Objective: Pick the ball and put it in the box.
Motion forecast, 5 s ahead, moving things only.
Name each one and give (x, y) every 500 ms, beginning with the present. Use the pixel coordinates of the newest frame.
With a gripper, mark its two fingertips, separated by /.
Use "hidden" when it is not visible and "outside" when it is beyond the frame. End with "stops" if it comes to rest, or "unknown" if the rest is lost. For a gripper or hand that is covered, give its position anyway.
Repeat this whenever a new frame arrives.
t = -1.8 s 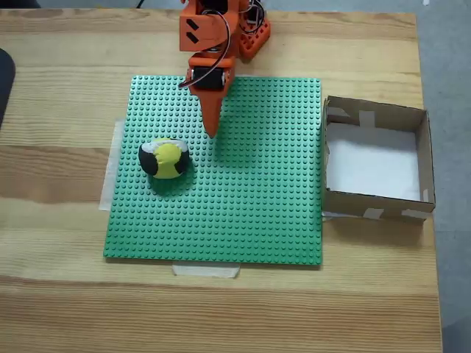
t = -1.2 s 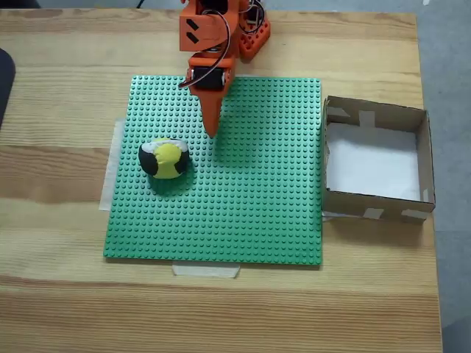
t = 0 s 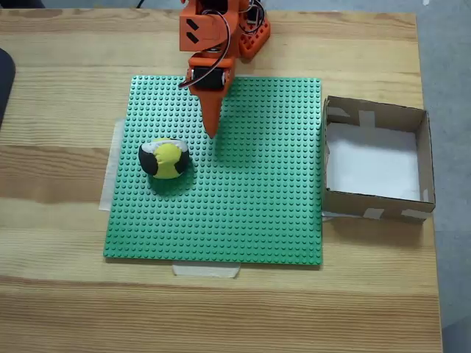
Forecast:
orange robot gripper: (211, 136)/(213, 135) (211, 136)/(213, 135) (211, 136)/(213, 135) (211, 136)/(213, 135) (210, 135)/(212, 134) (204, 131)/(206, 129) (192, 127)/(194, 125) (174, 130)/(181, 130) (154, 144)/(169, 128) (148, 163)/(169, 130) (152, 170)/(171, 135)

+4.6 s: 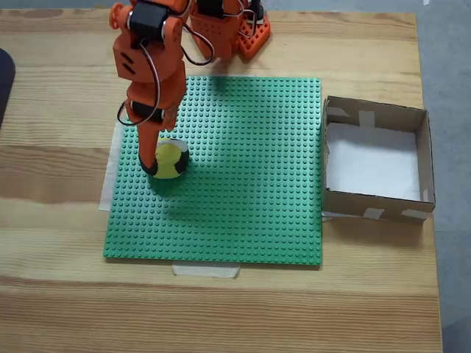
yellow, black and white ball: (164, 158) (165, 159) (164, 160) (163, 163) (162, 163) (162, 162) (162, 160) (160, 163) (171, 168) (221, 166) (295, 150)
orange robot gripper: (148, 166)/(170, 130) (153, 171)/(171, 137) (156, 175)/(171, 143) (155, 176)/(168, 146) (156, 172)/(168, 146) (157, 166)/(167, 147) (159, 161)/(166, 147) (157, 164)/(164, 150) (170, 168)/(175, 154) (221, 166)/(222, 153) (298, 149)/(293, 139)

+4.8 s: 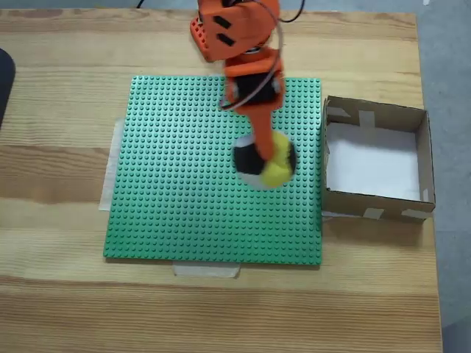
yellow, black and white ball: (265, 160) (341, 135) (375, 125) (384, 121) (388, 117) (382, 121) (377, 144) (375, 165) stops
orange robot gripper: (266, 160)/(263, 148) (346, 133)/(337, 126) (381, 122)/(370, 117) (390, 119)/(378, 114) (394, 116)/(382, 111) (388, 119)/(378, 114) (392, 124)/(379, 118) (399, 128)/(381, 121) (391, 129)/(375, 122) (356, 134)/(347, 130) (304, 138)/(301, 135)

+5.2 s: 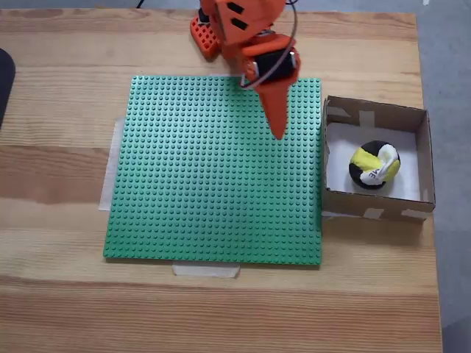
orange robot gripper: (279, 139)/(277, 137) (238, 136)/(238, 135) (217, 132)/(218, 130) (210, 129)/(212, 128) (212, 132)/(213, 130) (213, 135)/(214, 133) (214, 136)/(216, 135) (216, 138)/(217, 136) (213, 138)/(215, 136) stops

